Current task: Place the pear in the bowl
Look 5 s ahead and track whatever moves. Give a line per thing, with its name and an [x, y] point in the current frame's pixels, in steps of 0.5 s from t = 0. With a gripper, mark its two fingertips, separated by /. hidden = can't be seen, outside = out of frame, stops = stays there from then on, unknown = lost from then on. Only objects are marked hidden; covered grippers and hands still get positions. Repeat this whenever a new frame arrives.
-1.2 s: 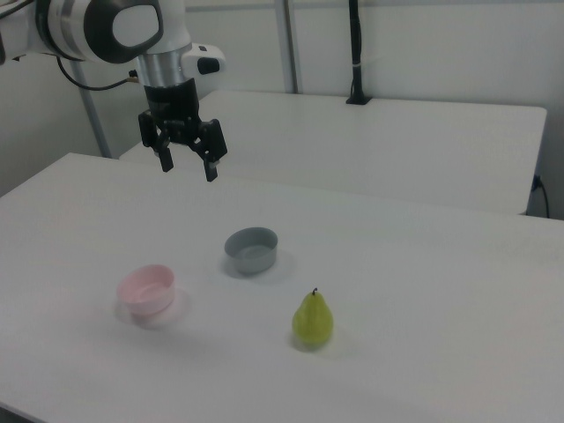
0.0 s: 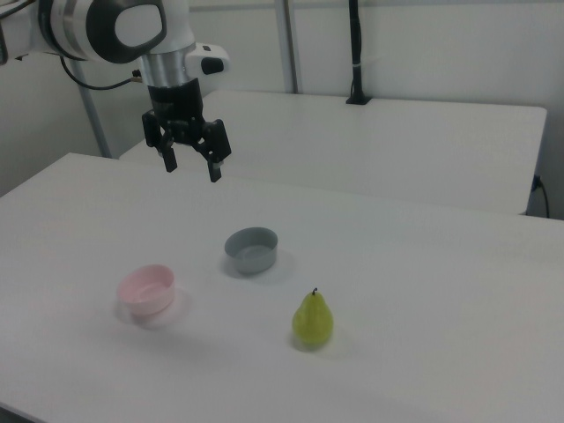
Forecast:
green pear: [313, 320] [313, 320] [313, 320] [312, 320] [311, 319] [311, 319] [305, 315] [270, 291] [218, 266] [167, 256] [144, 260]
gripper: [215, 180]/[175, 172] [259, 189]/[209, 189] [299, 241]/[252, 241] [323, 279]/[277, 277] [331, 302]/[286, 299] [326, 316]/[296, 314] [325, 317]/[295, 313] [299, 296]/[269, 292] [213, 245]/[183, 242] [157, 239]/[130, 234] [159, 261]/[135, 255]

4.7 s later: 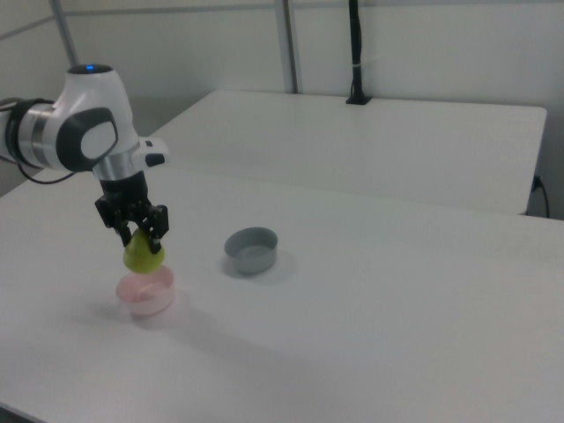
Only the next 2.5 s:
green pear: [144, 251] [144, 267] [145, 278] [147, 283] stops
gripper: [156, 250]/[131, 245] [158, 267]/[134, 261] [157, 280]/[133, 275] [162, 279]/[131, 271] [160, 253]/[125, 246] [187, 201]/[153, 191]

